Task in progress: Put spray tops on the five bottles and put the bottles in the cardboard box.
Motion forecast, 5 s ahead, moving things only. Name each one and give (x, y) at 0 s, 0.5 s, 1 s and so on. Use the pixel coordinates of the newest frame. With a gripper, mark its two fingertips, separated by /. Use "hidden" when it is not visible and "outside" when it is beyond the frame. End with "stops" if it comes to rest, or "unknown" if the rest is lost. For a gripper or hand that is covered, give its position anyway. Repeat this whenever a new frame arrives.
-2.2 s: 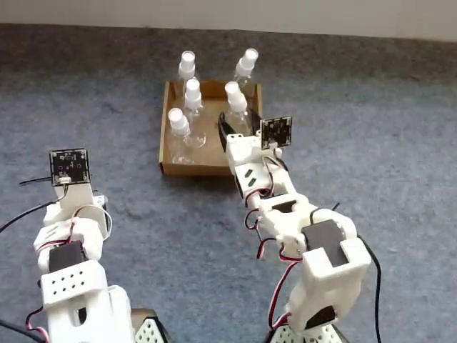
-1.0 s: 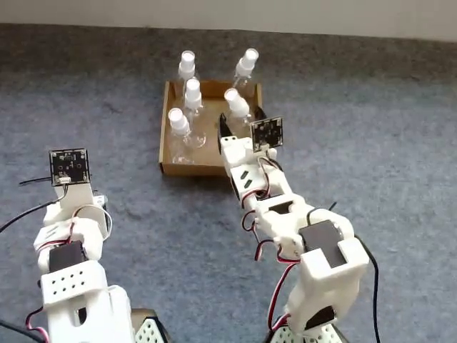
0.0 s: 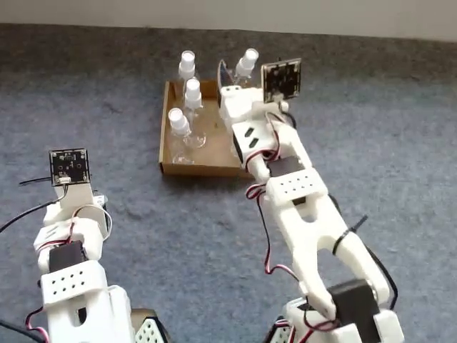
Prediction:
left gripper: (86, 207)/(93, 206) (86, 208)/(94, 206) (89, 209)/(96, 208) (97, 215)/(104, 214) (105, 221)/(112, 220) (111, 226)/(119, 225) stops
right gripper: (222, 61)/(279, 59) (234, 108)/(264, 106) (248, 152)/(255, 151) (264, 184)/(272, 183) (281, 216)/(288, 216) (294, 242)/(301, 242) stops

